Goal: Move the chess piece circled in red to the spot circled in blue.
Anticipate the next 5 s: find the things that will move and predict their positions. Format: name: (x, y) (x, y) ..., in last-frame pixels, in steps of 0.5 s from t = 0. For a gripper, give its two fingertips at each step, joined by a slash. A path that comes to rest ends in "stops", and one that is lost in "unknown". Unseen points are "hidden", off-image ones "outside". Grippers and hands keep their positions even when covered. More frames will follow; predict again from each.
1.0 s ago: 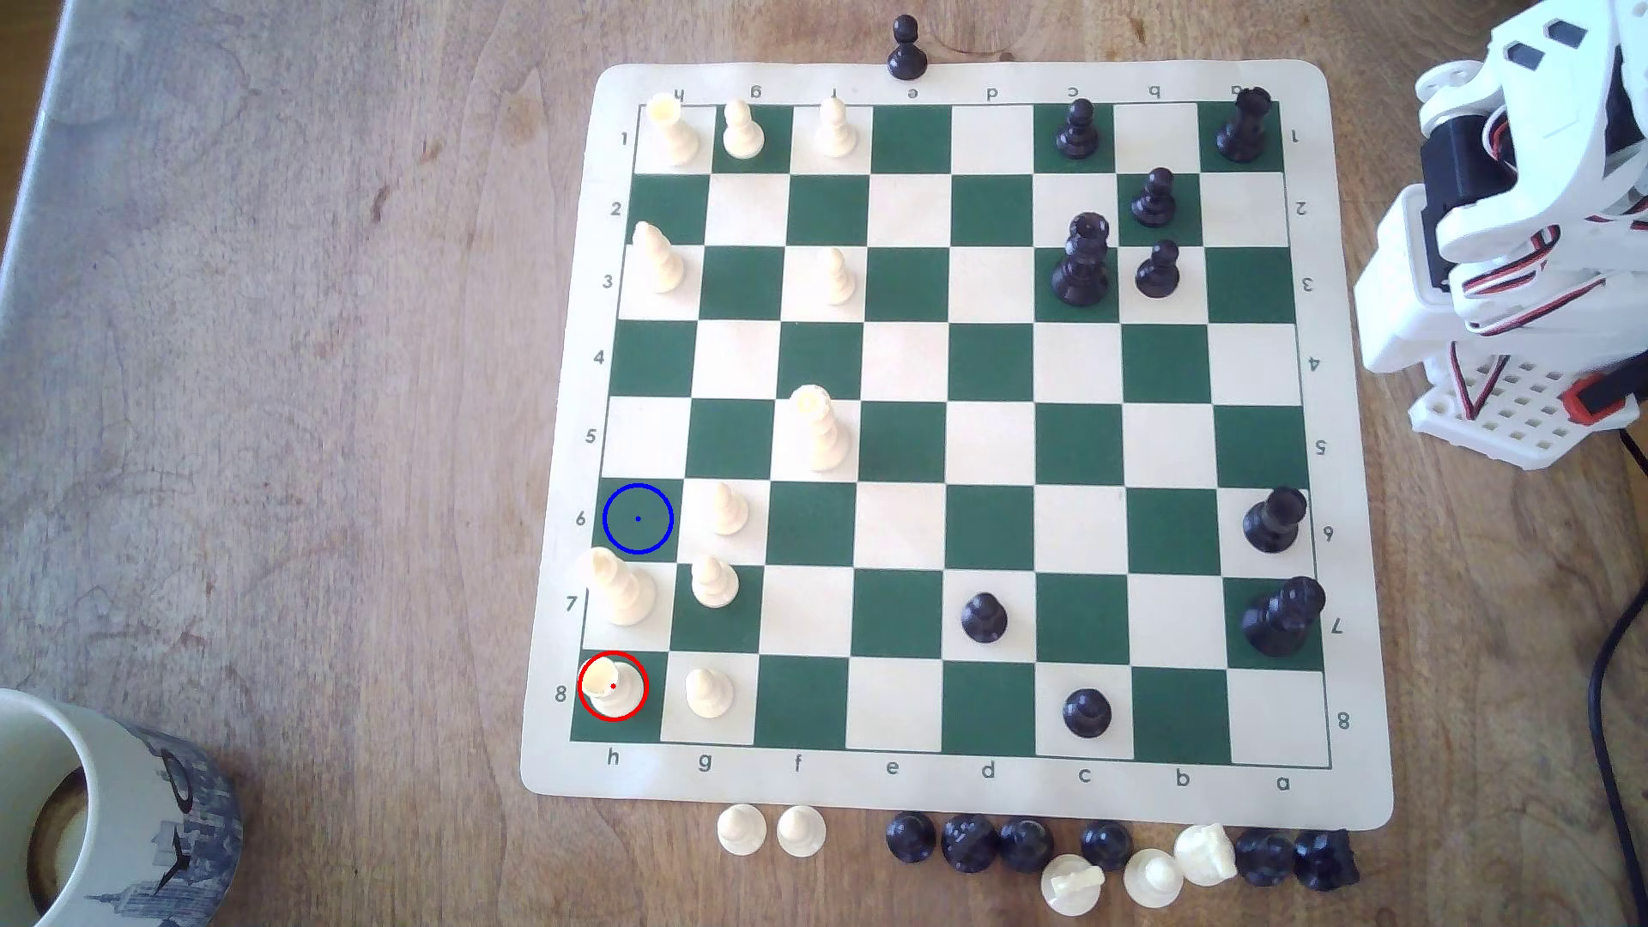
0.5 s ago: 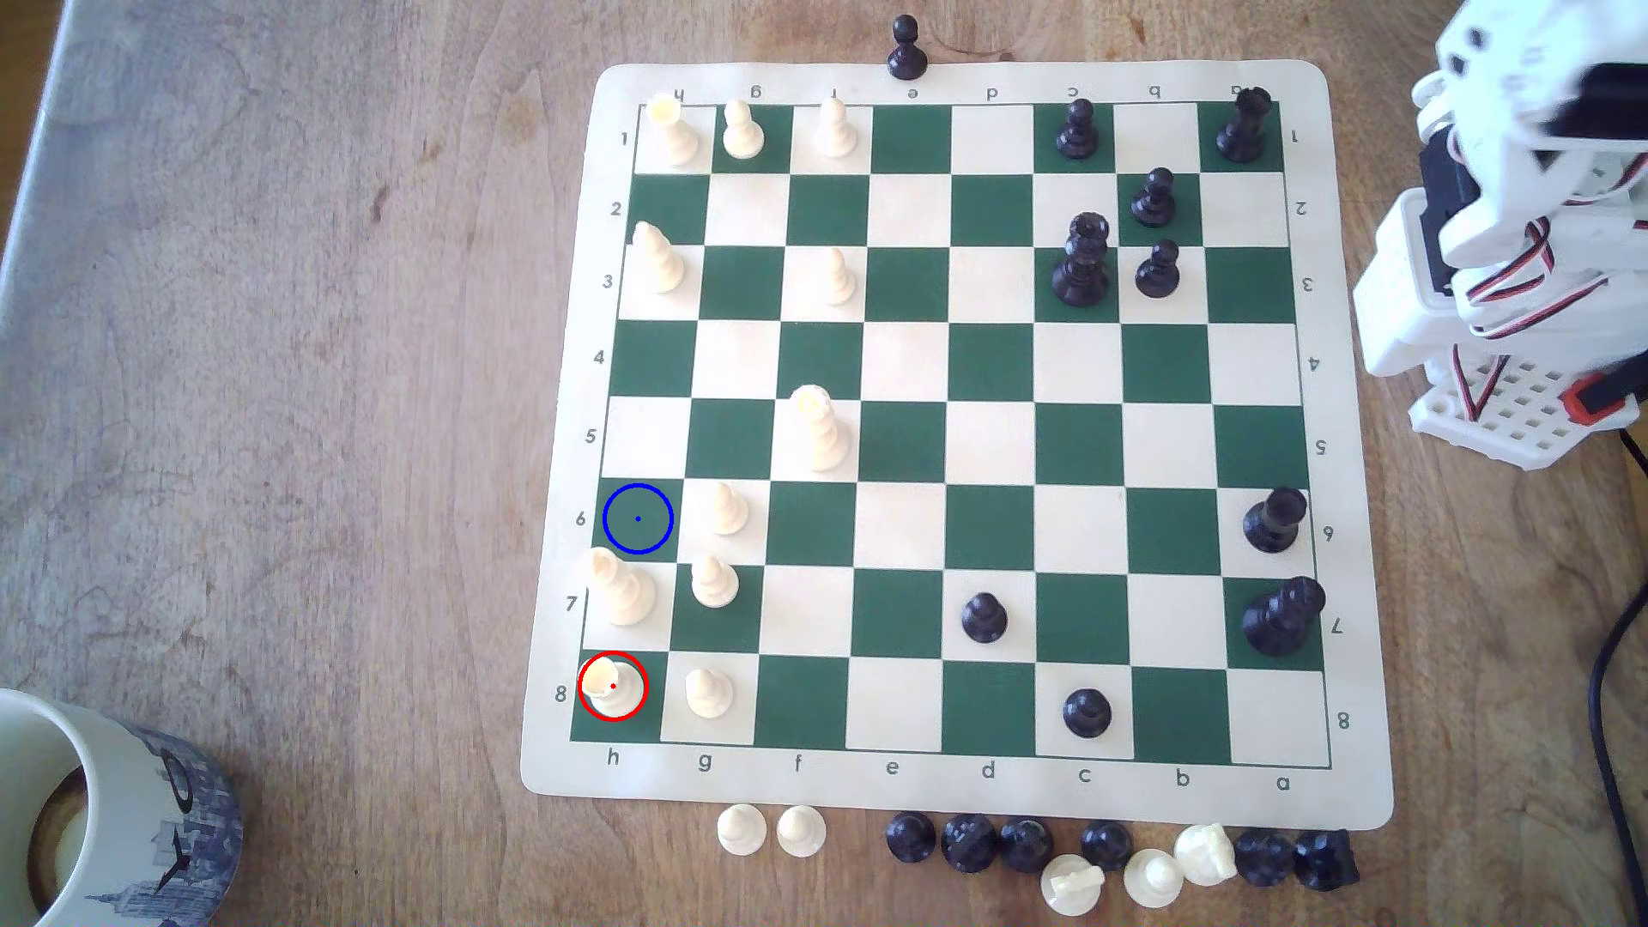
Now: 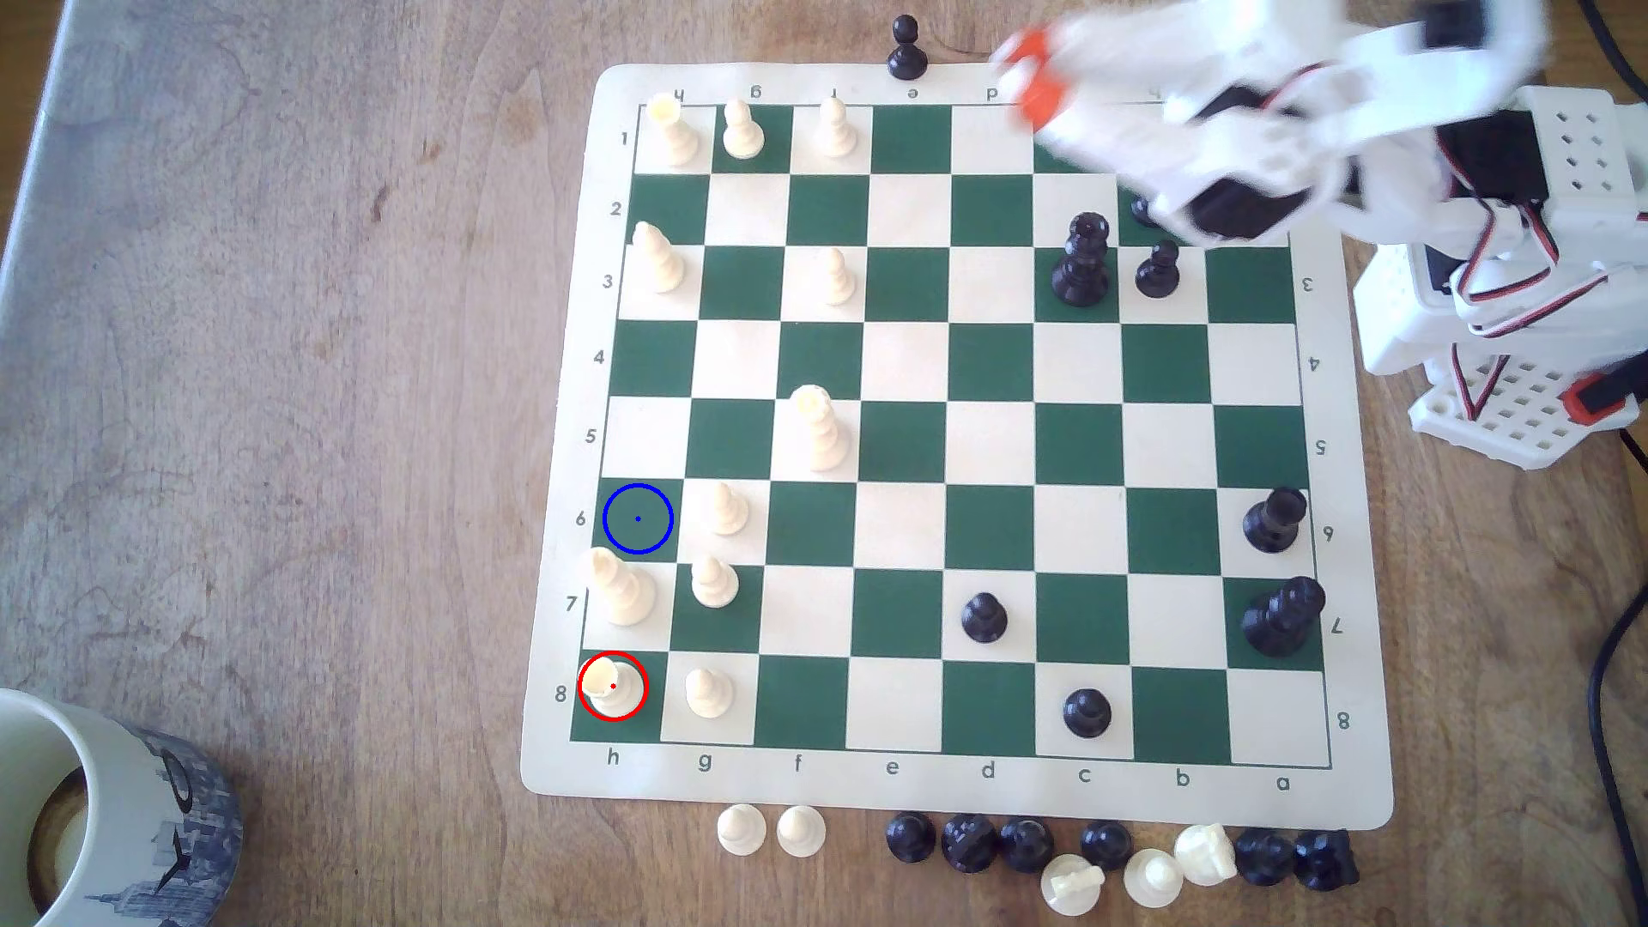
gripper: (1016, 92)/(1016, 89) (904, 278)/(904, 278) (801, 489)/(797, 471) (692, 639)/(683, 597) (671, 670)/(655, 610) (629, 692)/(612, 638) (606, 674)/(591, 623) (602, 700)/(586, 651) (599, 704)/(583, 655) (595, 717)/(580, 674) (595, 719)/(586, 691)

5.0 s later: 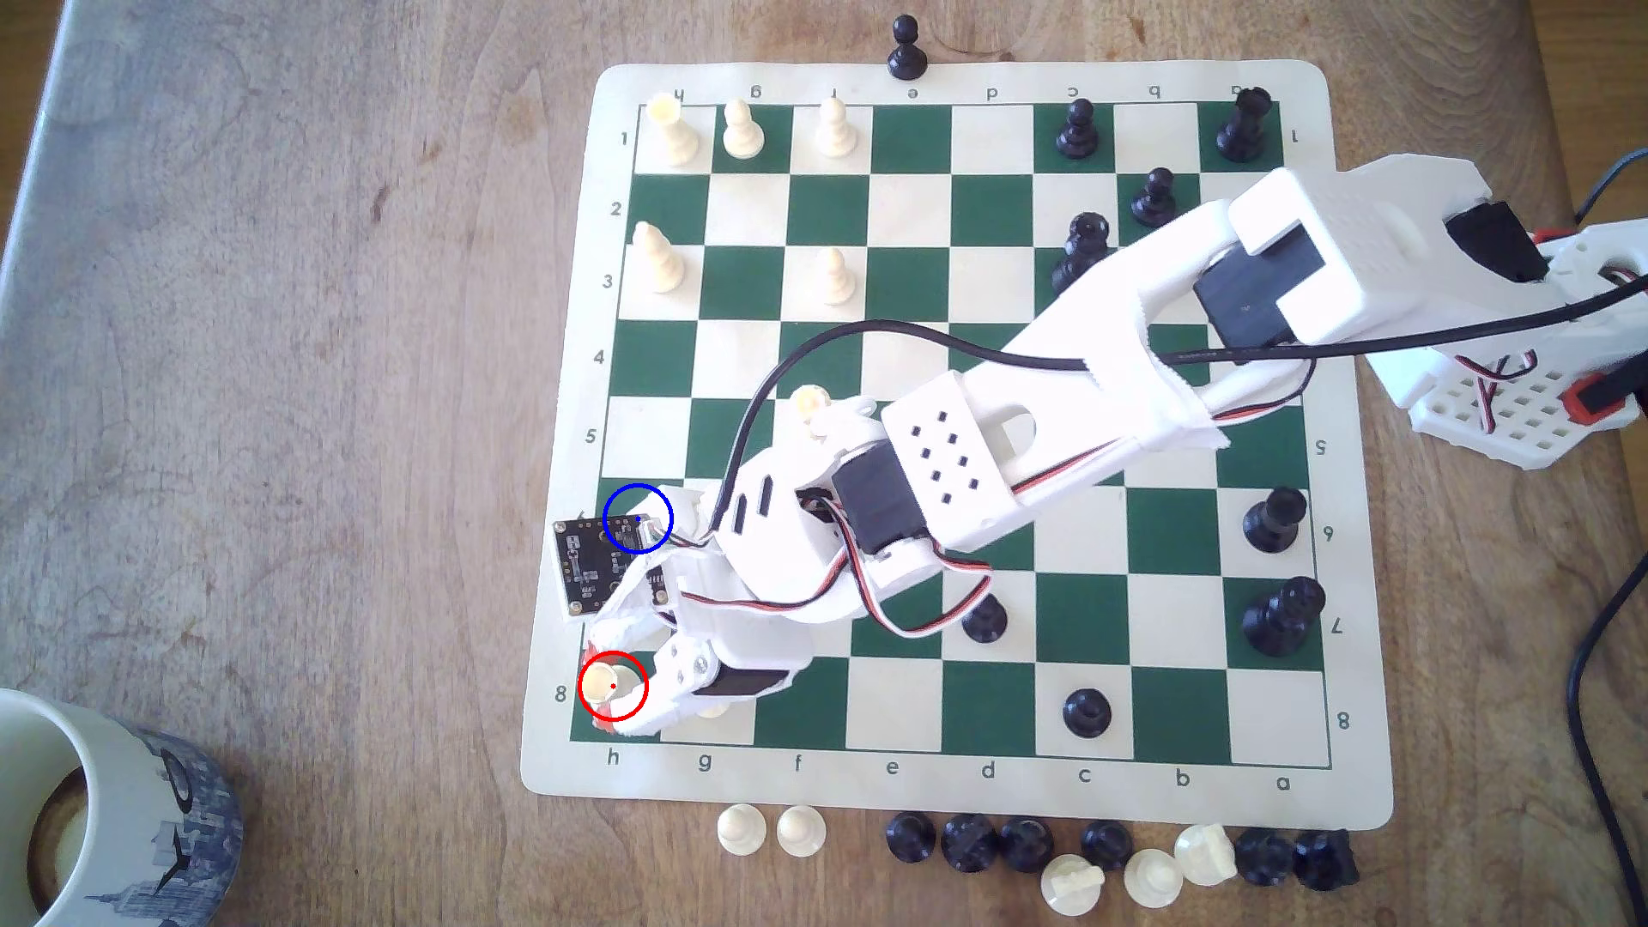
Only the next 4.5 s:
white chess piece: (610, 685) (610, 687) (625, 683) (694, 511) (659, 473) (621, 487) (631, 484) (626, 492) (629, 501) (631, 505)
gripper: (595, 719)/(586, 691) (595, 719)/(588, 697) (591, 720)/(582, 697) (707, 584)/(698, 560) (636, 494)/(631, 472) (594, 516)/(590, 494) (605, 512)/(602, 491) (600, 521)/(596, 499) stops

